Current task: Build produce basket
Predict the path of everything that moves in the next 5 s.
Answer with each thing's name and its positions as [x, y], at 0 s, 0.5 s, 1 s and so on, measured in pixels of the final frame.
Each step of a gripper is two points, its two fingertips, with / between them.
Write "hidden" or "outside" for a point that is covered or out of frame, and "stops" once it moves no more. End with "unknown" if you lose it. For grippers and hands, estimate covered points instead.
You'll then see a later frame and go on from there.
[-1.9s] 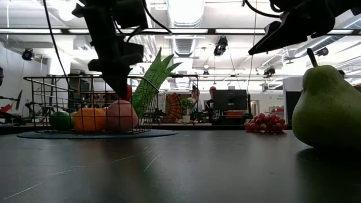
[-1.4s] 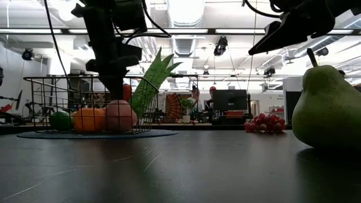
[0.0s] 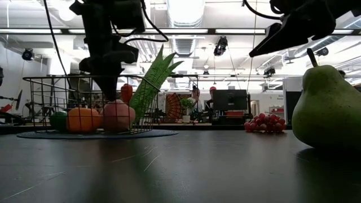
left gripper: [112, 102]/[114, 101] [111, 104]/[114, 103] [112, 107]/[115, 105] [117, 100]/[119, 99] [116, 102]/[118, 101] [111, 102]/[113, 101] [152, 52]/[154, 51] [165, 29]/[167, 28] [169, 16]/[170, 14] [171, 8]/[171, 5] [171, 8]/[172, 4]
right gripper: [249, 54]/[251, 56] [250, 55]/[251, 58] [250, 56]/[252, 58] [250, 56]/[252, 58] [250, 56]/[252, 58] [250, 56]/[252, 59] [244, 48]/[246, 41] [276, 65]/[270, 59] [319, 90]/[302, 85] [345, 110]/[322, 108] [331, 114]/[312, 111]

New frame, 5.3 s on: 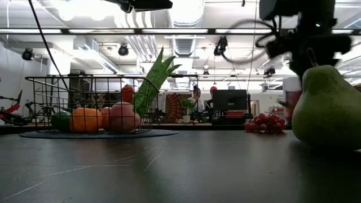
red bell pepper: [302, 106] [210, 30] [206, 33] [206, 35] [207, 36] [206, 36] [205, 36] [181, 38] [142, 44] [107, 66] [86, 89]
left gripper: [171, 7]/[172, 3] [168, 0]/[169, 0] [170, 6]/[165, 5] [193, 8]/[181, 15] [208, 9]/[194, 23] [206, 17]/[195, 27] [204, 24]/[195, 30] [180, 30]/[179, 33] [137, 38]/[146, 38] [97, 58]/[114, 62] [75, 79]/[95, 87]
right gripper: [311, 105]/[299, 103] [218, 24]/[214, 27] [214, 27]/[214, 31] [214, 30]/[215, 34] [215, 31]/[216, 35] [213, 30]/[216, 36] [212, 28]/[215, 37] [214, 22]/[217, 33] [217, 16]/[221, 29] [216, 22]/[221, 34] [215, 28]/[219, 38]

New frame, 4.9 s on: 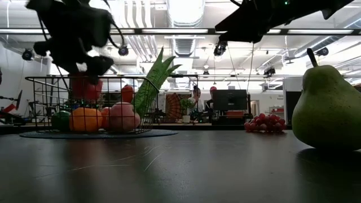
red bell pepper: [86, 87] [86, 93] [83, 96] [79, 99] stops
green pear: [331, 109] [331, 109] [331, 109] [331, 109] [331, 109] [331, 109] [331, 109] [332, 109] [332, 106] [246, 54] [186, 48]
left gripper: [76, 77]/[95, 84] [74, 83]/[94, 92] [76, 80]/[97, 91] [89, 72]/[108, 82] [125, 51]/[136, 53] [156, 28]/[160, 25] [168, 6]/[170, 2] outside outside outside outside
right gripper: [215, 28]/[219, 38] [215, 28]/[219, 39] [215, 28]/[219, 39] [217, 31]/[219, 39] [224, 45]/[220, 40] [252, 47]/[237, 46] [321, 28]/[284, 60] [341, 49]/[295, 72] [324, 87]/[294, 105] [247, 41]/[232, 51] [187, 36]/[183, 44]

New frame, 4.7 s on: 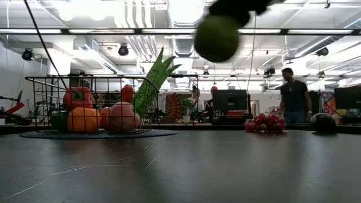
green pear: [217, 37] [170, 53] [123, 69] [105, 92] [103, 98] [104, 100] stops
right gripper: [221, 26]/[212, 33] [170, 41]/[169, 50] [119, 56]/[126, 67] [100, 78]/[111, 86] [91, 85]/[108, 90] [101, 66]/[118, 71] [148, 60]/[161, 65] [213, 75]/[223, 78] [258, 113]/[269, 110] [269, 121]/[277, 120] [268, 122]/[273, 120]

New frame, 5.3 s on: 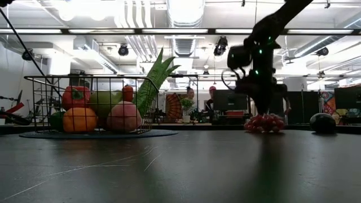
bunch of red grapes: [265, 123] [263, 123] [264, 123] [266, 123] [233, 95] [189, 71] [147, 56] [132, 73] [124, 95] stops
right gripper: [262, 120]/[265, 118] [258, 107]/[261, 107] [256, 125]/[266, 122] [258, 133]/[264, 130] [229, 97]/[235, 95] [183, 67]/[188, 69] [139, 45]/[144, 52] [126, 53]/[134, 62] [133, 49]/[141, 61] [173, 43]/[180, 54] [224, 76]/[238, 78]

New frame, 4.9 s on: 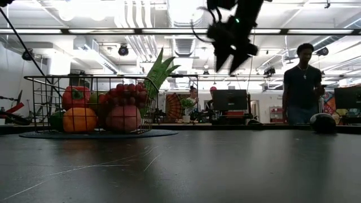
dark avocado: [323, 123] [323, 123] [323, 123] [323, 123] [322, 123] [320, 122] [286, 107] [236, 59] [227, 16] [215, 14] [202, 11]
right gripper: [217, 72]/[230, 74] [255, 93]/[273, 90] [286, 110]/[310, 104] [301, 120]/[325, 114] [309, 125]/[334, 119] [311, 126]/[331, 120] [279, 109]/[294, 106] [234, 54]/[237, 64] [230, 4]/[222, 30] [220, 2]/[211, 29] [209, 0]/[199, 27]

